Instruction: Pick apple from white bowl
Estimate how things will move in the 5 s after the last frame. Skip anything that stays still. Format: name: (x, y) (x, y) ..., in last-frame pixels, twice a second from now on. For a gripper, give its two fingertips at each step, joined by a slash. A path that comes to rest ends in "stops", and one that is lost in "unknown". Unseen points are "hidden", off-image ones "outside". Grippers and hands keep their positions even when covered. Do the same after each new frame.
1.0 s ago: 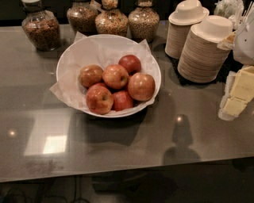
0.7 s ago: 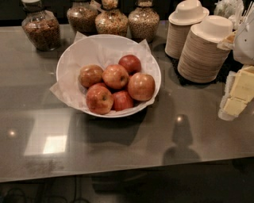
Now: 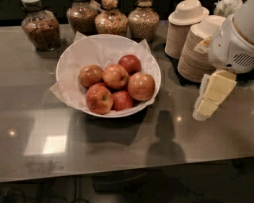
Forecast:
robot gripper: (199, 117)/(195, 49) (187, 115)/(183, 50) (180, 113)/(179, 49) (172, 109)/(174, 50) (157, 105)/(158, 55) (145, 105)/(148, 59) (142, 103)/(145, 59) (141, 102)/(144, 60) (141, 103)/(144, 62) (140, 104)/(143, 67) (138, 102)/(144, 72)

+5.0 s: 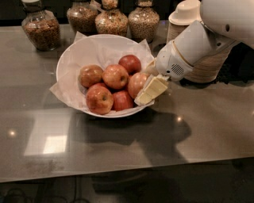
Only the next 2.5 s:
large red-yellow apple: (141, 87) (141, 86) (140, 85) (135, 80) (125, 69) (115, 59)
robot gripper: (138, 102)/(144, 72) (138, 102)/(144, 73) (138, 101)/(141, 72) (134, 97)/(134, 68) (126, 88)/(123, 57) (118, 79)/(111, 46)

